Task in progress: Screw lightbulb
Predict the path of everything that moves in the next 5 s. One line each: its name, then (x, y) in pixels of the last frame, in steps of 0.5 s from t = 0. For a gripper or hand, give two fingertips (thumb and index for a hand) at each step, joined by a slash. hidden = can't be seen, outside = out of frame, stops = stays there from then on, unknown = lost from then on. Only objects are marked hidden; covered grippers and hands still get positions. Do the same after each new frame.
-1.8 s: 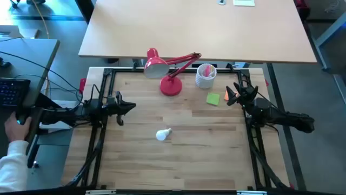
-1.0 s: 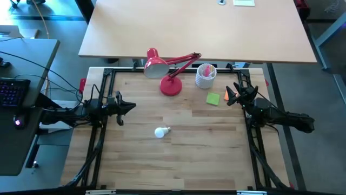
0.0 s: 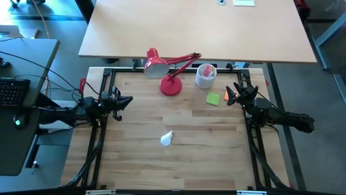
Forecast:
red desk lamp: (168, 72) (168, 72) (168, 72) (168, 72) (164, 71) (160, 70) (157, 70) (151, 66) (181, 62) (210, 58) (213, 68)
white lightbulb: (167, 139) (167, 139) (164, 136) (162, 133) (163, 135) (165, 136) (166, 138) (164, 136) (163, 135) stops
robot's left gripper: (133, 97)/(133, 98) (144, 85)/(146, 90) (159, 71)/(161, 78) (168, 61)/(171, 68) (167, 59)/(169, 64) (168, 61)/(168, 62) (161, 61)/(161, 62) (159, 57)/(159, 58) (160, 54)/(161, 57) (166, 49)/(167, 56) (170, 54)/(171, 60)

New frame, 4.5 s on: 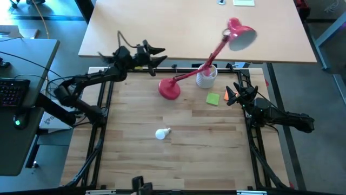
red desk lamp: (210, 58) (213, 68) (217, 77) (221, 87) stops
robot's left gripper: (166, 49)/(167, 56) (170, 54)/(171, 60) (170, 56)/(172, 62) (170, 56)/(172, 62) (170, 57)/(172, 63) (170, 57)/(172, 63) (188, 71)/(190, 79) (198, 75)/(201, 84) (203, 74)/(206, 83) (201, 76)/(205, 84) (200, 75)/(203, 82)

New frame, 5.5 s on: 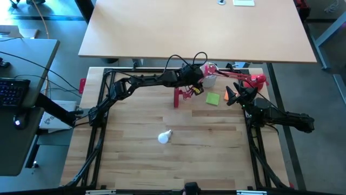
red desk lamp: (218, 84) (216, 83) (213, 84) (212, 80) (213, 70) (215, 63) (212, 53) (195, 43) (168, 45) (174, 60) (168, 59)
hand on the left: outside outside outside outside outside outside (164, 191)/(167, 186) (151, 192)/(156, 187) outside outside outside
robot's left gripper: (197, 74)/(201, 82) (195, 77)/(198, 84) (196, 78)/(197, 80) (192, 75)/(193, 77) (187, 65)/(189, 67) (188, 62)/(189, 63) (192, 60)/(192, 61) (172, 53)/(173, 54) (163, 64)/(163, 65) (162, 76)/(161, 77) (162, 78)/(162, 79)

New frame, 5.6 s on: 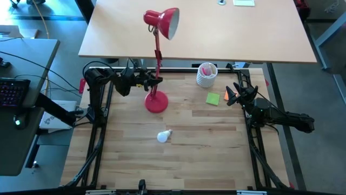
robot's left gripper: (163, 81)/(163, 82) (160, 81)/(159, 83) (156, 75)/(155, 78) (149, 73)/(148, 76) (146, 88)/(146, 90) (150, 96)/(150, 97) (149, 94)/(150, 95) (149, 95)/(150, 96) (144, 86)/(145, 87) (148, 90)/(149, 91) (151, 91)/(152, 92)
robot's right gripper: (226, 86)/(233, 83) (226, 86)/(233, 83) (226, 86)/(233, 83) (226, 86)/(233, 83) (226, 86)/(233, 83) (227, 85)/(229, 84) (203, 85)/(210, 82) (202, 57)/(212, 52) (183, 50)/(187, 45) (162, 35)/(162, 35) (154, 45)/(154, 45)

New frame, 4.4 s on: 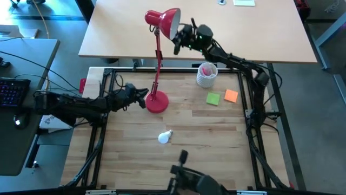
red desk lamp: (161, 57) (159, 58) (157, 60) (158, 58) (158, 58) (156, 57) (155, 55) stops
hand on the right: outside outside outside outside outside (171, 187)/(173, 177) (173, 187)/(176, 176) outside (167, 192)/(169, 185) (163, 192)/(165, 185) outside
robot's right gripper: (166, 35)/(166, 34) (154, 43)/(154, 42) (152, 51)/(152, 51) (155, 50)/(155, 50) (165, 39)/(167, 35) (157, 54)/(157, 44) (155, 51)/(157, 42) (162, 56)/(163, 47) (158, 48)/(156, 39) (153, 50)/(150, 40) (149, 52)/(147, 42)

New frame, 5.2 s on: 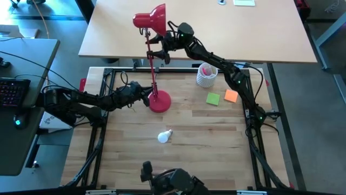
red desk lamp: (154, 55) (154, 56) (153, 59) (154, 64) (153, 67) (152, 69) (156, 67) (156, 65) (157, 66) (165, 69) (167, 65)
hand on the right: outside outside outside outside outside outside outside (153, 191)/(155, 182) (153, 192)/(155, 184) (158, 193)/(160, 186) (167, 188)/(170, 178)
robot's right gripper: (149, 54)/(146, 44) (148, 52)/(147, 48) (146, 59)/(144, 55) (146, 65)/(145, 61) (147, 71)/(145, 67) (146, 74)/(144, 69) (150, 67)/(149, 62) (148, 66)/(146, 55) (147, 63)/(145, 51) (153, 62)/(151, 51) (157, 55)/(157, 44)

